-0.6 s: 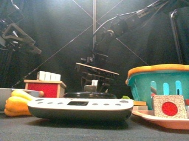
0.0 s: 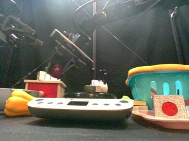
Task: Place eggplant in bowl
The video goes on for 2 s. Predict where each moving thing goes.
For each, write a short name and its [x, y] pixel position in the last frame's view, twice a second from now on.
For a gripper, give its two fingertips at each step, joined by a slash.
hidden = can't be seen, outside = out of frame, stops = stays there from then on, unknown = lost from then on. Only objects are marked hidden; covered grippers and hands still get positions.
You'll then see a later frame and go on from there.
purple eggplant: [56, 71] [36, 76] [30, 80] [30, 82] [29, 85]
left gripper: [35, 32]/[42, 43] [34, 28]/[42, 40] stops
right gripper: [48, 73]/[58, 78] [27, 76]/[38, 83] [21, 80]/[34, 87] [19, 82]/[35, 88] [17, 84]/[36, 89]

